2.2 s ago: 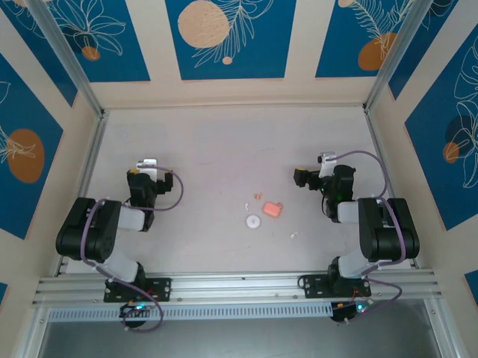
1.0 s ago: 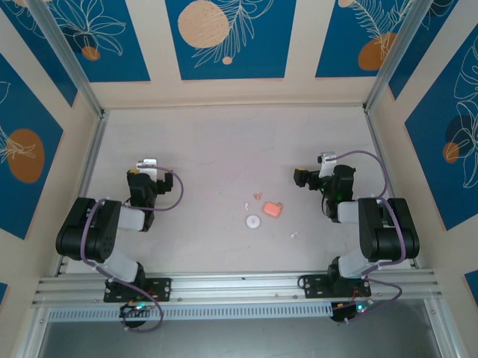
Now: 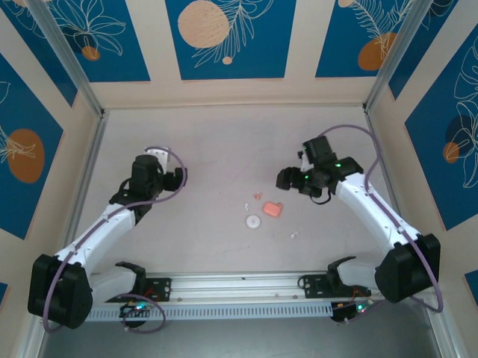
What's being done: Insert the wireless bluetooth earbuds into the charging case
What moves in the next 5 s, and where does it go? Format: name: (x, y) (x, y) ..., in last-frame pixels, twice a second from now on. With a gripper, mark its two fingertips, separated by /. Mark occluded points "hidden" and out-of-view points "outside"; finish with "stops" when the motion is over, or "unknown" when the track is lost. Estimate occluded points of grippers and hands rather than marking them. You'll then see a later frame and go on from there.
white round charging case: (253, 222) (253, 222) (253, 222) (253, 222) (244, 209) (235, 197) hidden hidden (202, 178) stops
robot's left gripper: (160, 167)/(182, 169) (166, 183)/(187, 184) (166, 185)/(188, 186) (166, 186)/(188, 186) (167, 187)/(188, 188) (176, 181)/(193, 185) (192, 180)/(204, 192) (200, 179)/(210, 193) (197, 174)/(208, 185) (199, 176)/(206, 183) (204, 180)/(207, 185)
robot's right gripper: (281, 184)/(300, 188) (256, 215)/(274, 214) (247, 224)/(264, 219) (245, 225)/(261, 220) (248, 224)/(259, 220) (237, 206)/(248, 204) (219, 178)/(228, 179) (206, 176)/(213, 177) (201, 177)/(208, 178) (198, 178)/(205, 178) (200, 180)/(209, 179)

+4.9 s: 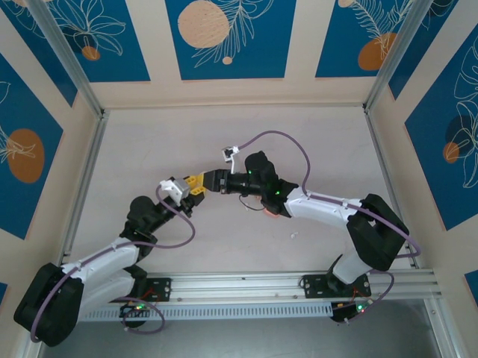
white round charging case: (201, 180) (214, 183) (222, 191) (223, 194) (223, 195) (224, 196) (228, 198) (225, 203) (221, 207) stops
robot's left gripper: (202, 179)/(206, 184) (212, 184)/(215, 189) (222, 191)/(223, 196) (222, 193)/(222, 199) (221, 194)/(222, 200) (221, 196)/(222, 201) (217, 187)/(221, 205) (218, 196)/(221, 213) (220, 199)/(222, 213) (221, 204)/(222, 211) (221, 205)/(222, 209)
robot's right gripper: (199, 179)/(206, 178) (223, 182)/(233, 172) (242, 202)/(244, 184) (234, 198)/(232, 183) (228, 200)/(225, 189) (226, 198)/(225, 193) (234, 199)/(233, 194) (229, 206)/(228, 202) (225, 209)/(224, 205) (224, 208)/(223, 204) (224, 208)/(222, 198)

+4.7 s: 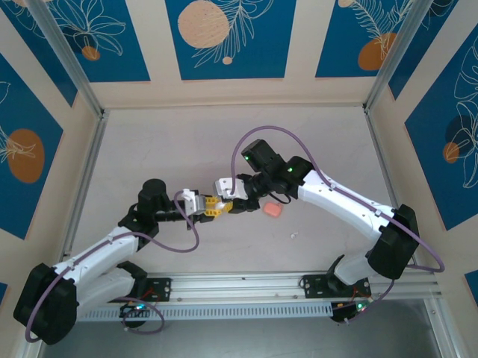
robot's right gripper: (225, 209)/(223, 202) (225, 206)/(223, 196) (228, 193)/(227, 184) (238, 185)/(240, 177) (247, 192)/(253, 188) (252, 192)/(261, 191) (252, 192)/(261, 191) (250, 197)/(260, 195) (247, 201)/(256, 198) (242, 202)/(251, 199) (242, 205)/(251, 202)

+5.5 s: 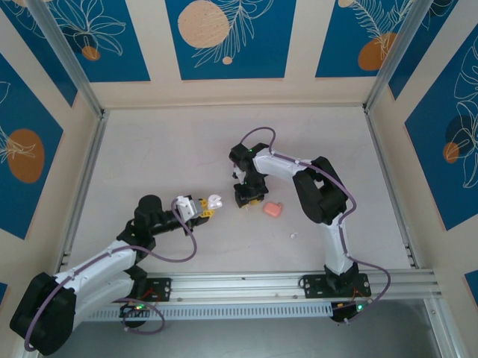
white round charging case: (214, 202) (214, 202) (215, 203) (217, 200) (220, 196) (220, 190) (219, 186) (219, 181) (217, 179) stops
white earbud: (246, 207) (248, 207) (249, 207) hidden hidden hidden hidden hidden (218, 178) stops
robot's left gripper: (212, 206)/(214, 209) (212, 206)/(214, 210) (213, 207)/(214, 211) (215, 204)/(217, 208) (218, 200)/(220, 203) (219, 194)/(221, 197) (219, 190)/(221, 192) (218, 186)/(221, 189) (218, 183)/(220, 186) stops
robot's right gripper: (243, 207)/(251, 204) (245, 206)/(251, 204) (246, 206)/(251, 204) (242, 200)/(247, 199) (239, 195)/(243, 194) (235, 184)/(239, 183) (229, 179)/(233, 178) (221, 178)/(225, 177) (218, 177)/(222, 176) stops

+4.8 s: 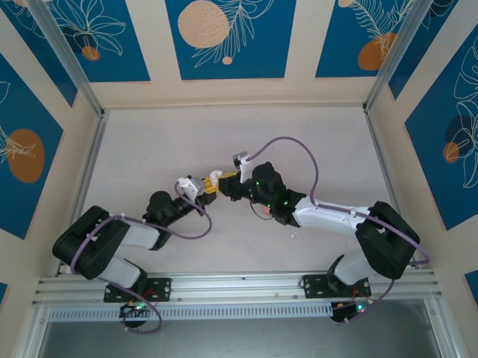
robot's right gripper: (218, 179)/(222, 177) (215, 181)/(225, 176) (223, 176)/(233, 170) (231, 181)/(235, 180) (229, 180)/(233, 180) (227, 181)/(230, 181) (226, 182)/(229, 182) stops

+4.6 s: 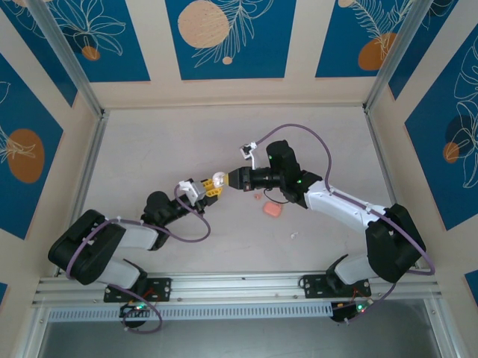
white round charging case: (219, 179) (221, 182) (222, 184) (222, 185) (221, 188) (220, 191) stops
white earbud: (220, 180) (222, 183) (223, 185) (223, 186) (223, 189) (222, 192) stops
robot's left gripper: (220, 183)/(222, 187) (221, 185)/(223, 189) (222, 188)/(224, 191) (222, 188)/(224, 191) (221, 192)/(222, 195) (220, 195)/(221, 198) stops
robot's right gripper: (224, 180)/(225, 180) (224, 182)/(226, 181) (224, 185)/(225, 184) (226, 185)/(228, 184) (250, 184)/(254, 183) (278, 227)/(286, 229) (285, 237)/(295, 240) (283, 235)/(293, 239) (281, 229)/(291, 232) (285, 215)/(298, 220) (287, 221)/(301, 225)

